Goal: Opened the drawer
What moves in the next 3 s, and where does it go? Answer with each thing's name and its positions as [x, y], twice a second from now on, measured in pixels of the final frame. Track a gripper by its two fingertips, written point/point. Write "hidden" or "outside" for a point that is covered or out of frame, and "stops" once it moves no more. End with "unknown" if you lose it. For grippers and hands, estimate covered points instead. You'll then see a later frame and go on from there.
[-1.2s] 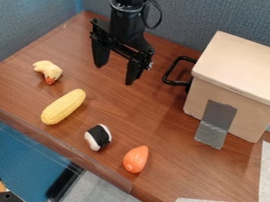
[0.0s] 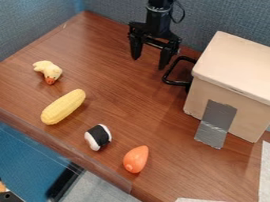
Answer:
wooden drawer with red front and black handle: [223, 86] [223, 86] [223, 86] [216, 84] [205, 80] [193, 75] [182, 71]
black robot gripper: [135, 59]/[161, 70] [145, 64]/[168, 72] [155, 69]/[174, 75] [156, 71]/[169, 74] [151, 70]/[157, 71] [141, 65]/[146, 66] [130, 61]/[135, 62]

